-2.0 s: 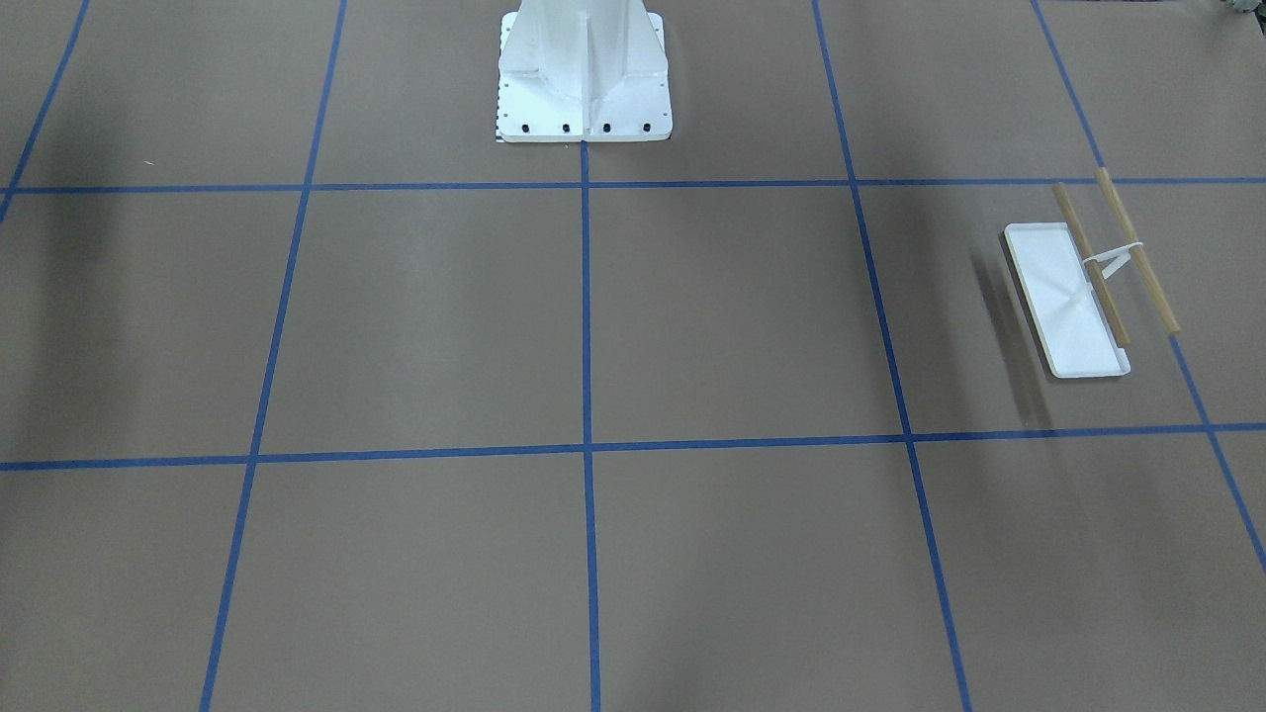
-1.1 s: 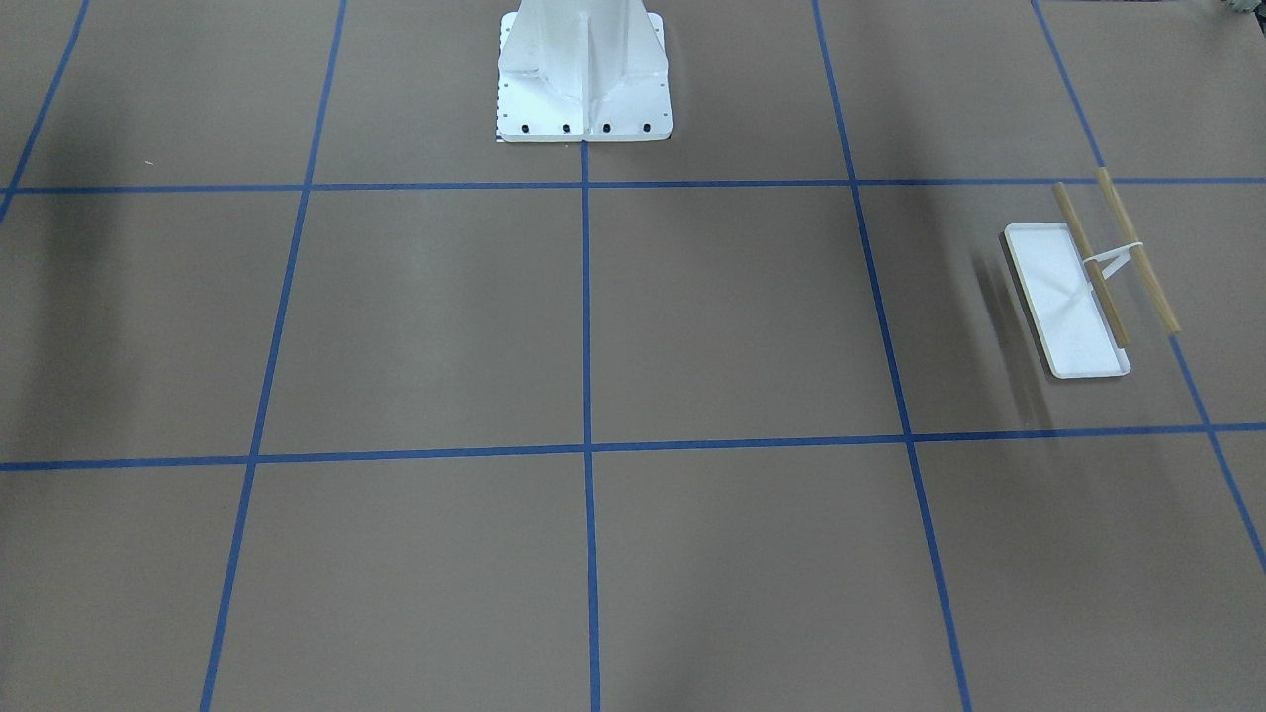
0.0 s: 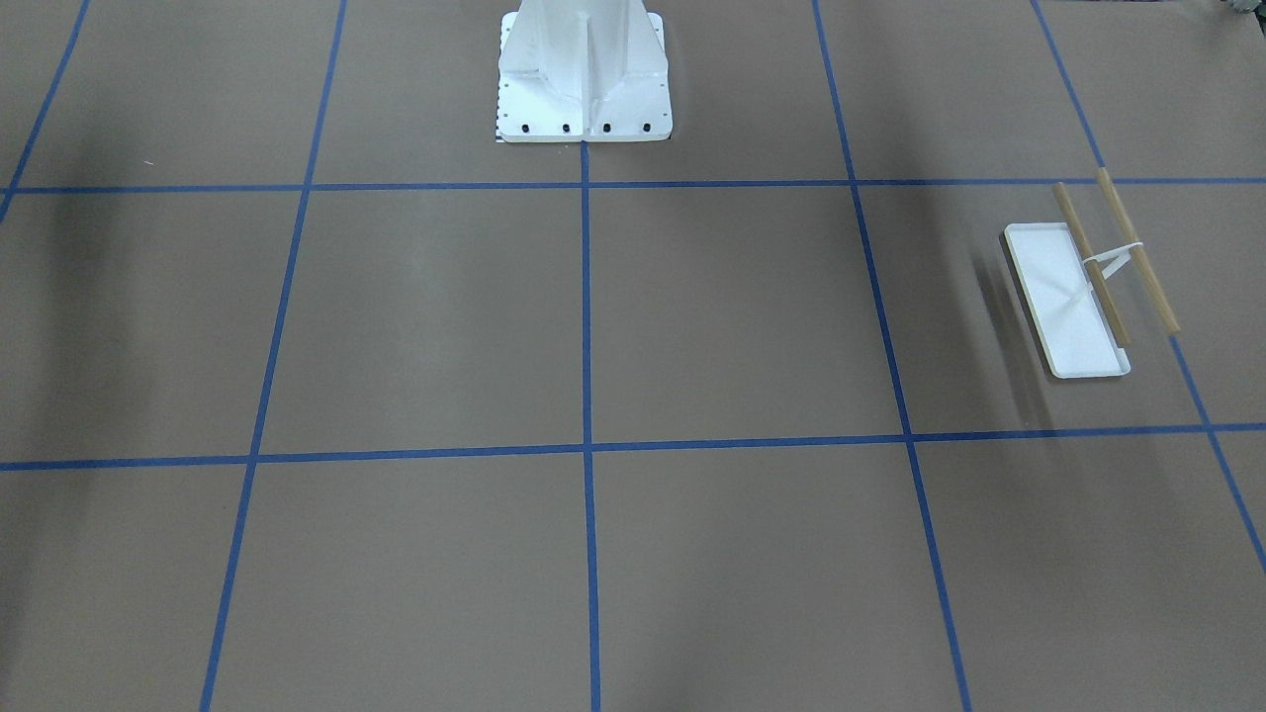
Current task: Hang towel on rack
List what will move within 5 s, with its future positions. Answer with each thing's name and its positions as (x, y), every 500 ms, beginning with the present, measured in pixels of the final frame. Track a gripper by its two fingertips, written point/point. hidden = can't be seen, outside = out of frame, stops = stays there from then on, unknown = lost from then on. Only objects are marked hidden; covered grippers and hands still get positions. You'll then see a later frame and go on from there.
blue towel: hidden hidden hidden hidden hidden hidden hidden hidden (103, 299) (380, 257) (503, 248)
robot's left gripper: outside outside outside outside outside outside outside outside outside/(1255, 304) (1177, 346)/(1137, 352) (1044, 372)/(997, 354)
robot's right gripper: outside outside outside outside outside outside outside outside (55, 304)/(51, 306) (378, 255)/(375, 256) (516, 217)/(512, 219)

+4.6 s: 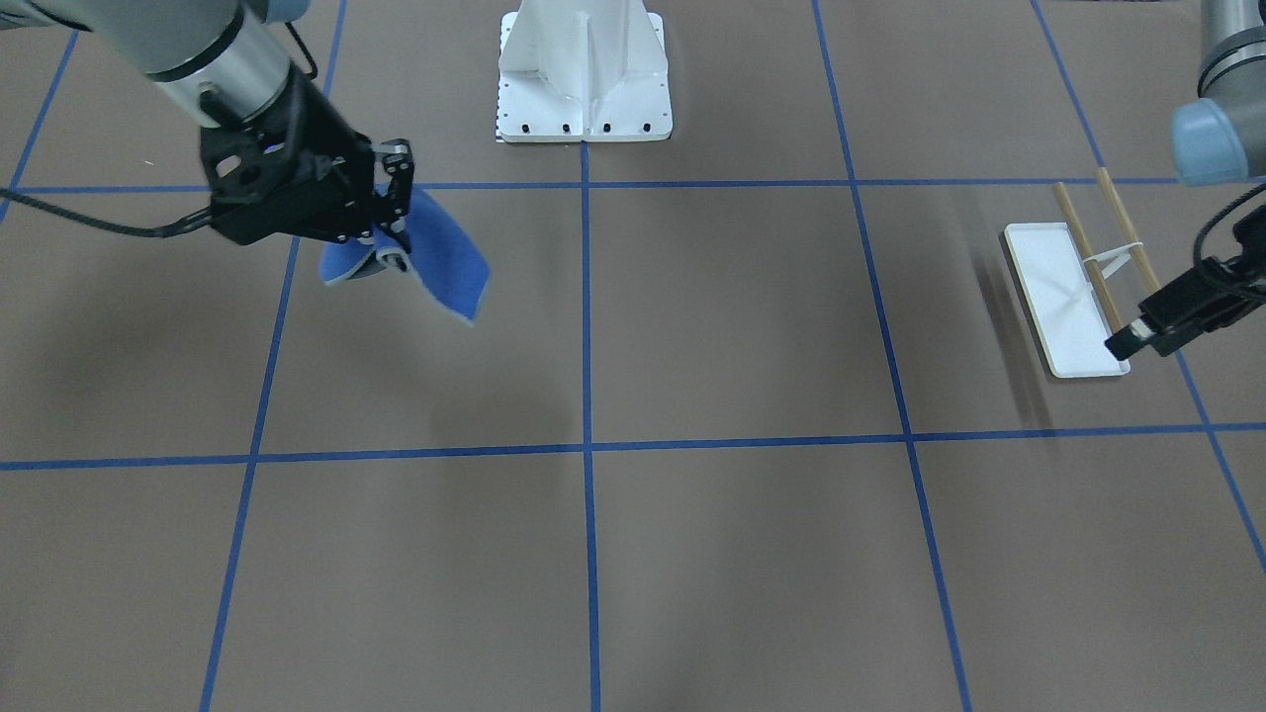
blue towel: (419, 251) (517, 248) (605, 242) (667, 229) (711, 222) (728, 219) (728, 218) (736, 223) (793, 264) (862, 298) (996, 295)
robot's left gripper: (1158, 350)/(1116, 352) (1027, 372)/(983, 356) (898, 326)/(865, 302) (839, 288)/(811, 250) (823, 276)/(800, 237) (821, 274)/(801, 239) (801, 257)/(789, 231) (788, 241)/(786, 238) (804, 230)/(803, 230) (898, 230)/(898, 230) (1075, 239)/(1075, 239)
robot's right gripper: (407, 248)/(403, 249) (529, 217)/(525, 219) (628, 233)/(624, 235) (689, 211)/(686, 214) (726, 209)/(723, 212) (732, 192)/(729, 195) (730, 193)/(727, 197) (722, 196)/(719, 200) (707, 192)/(675, 231) (559, 219)/(496, 292) (336, 312)/(273, 361)

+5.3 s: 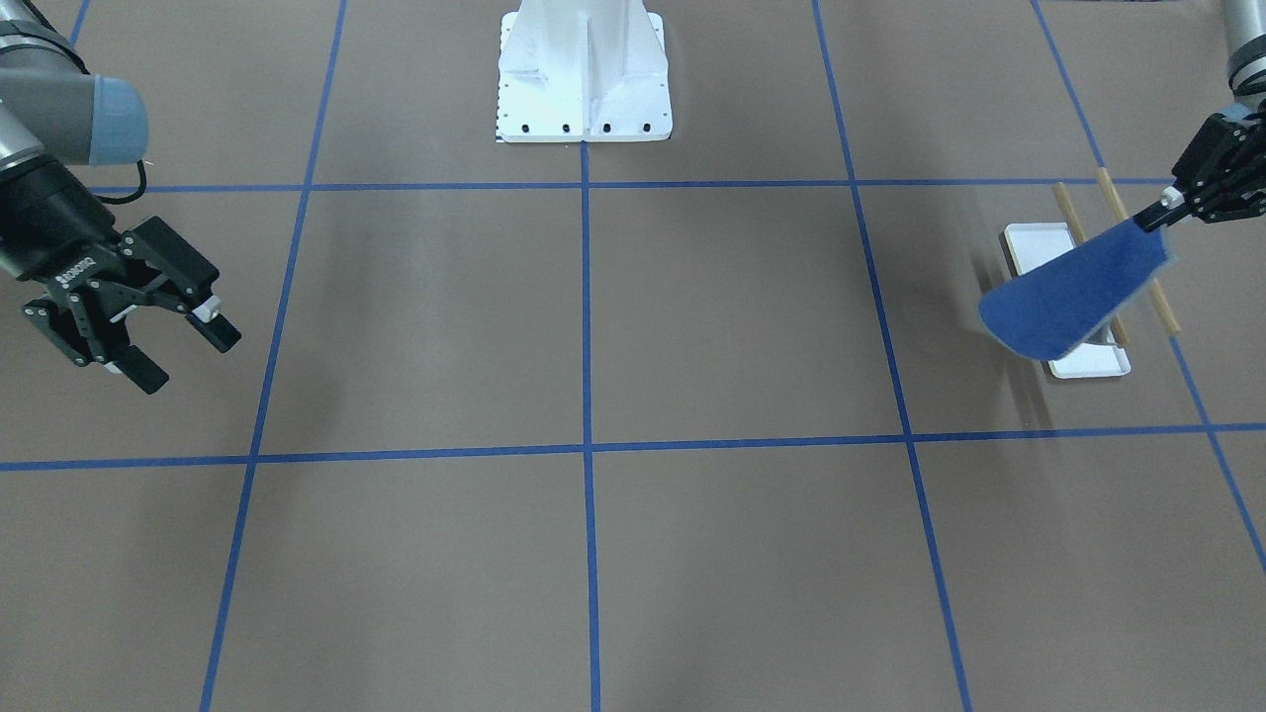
blue towel: (1072, 293) (1086, 258) (1103, 228) (1124, 223) (1120, 229) (1098, 236) stops
robot's left gripper: (1139, 230)/(1139, 229) (1154, 203)/(1154, 202) (1190, 167)/(1190, 167) (1232, 189)/(1232, 188) (1255, 208)/(1254, 208) outside outside outside outside outside outside
robot's right gripper: (233, 346)/(167, 384) (161, 366)/(91, 397) (133, 371)/(63, 401) (124, 375)/(53, 404) (121, 380)/(50, 406) (110, 388)/(38, 411) (45, 401)/outside outside outside outside outside

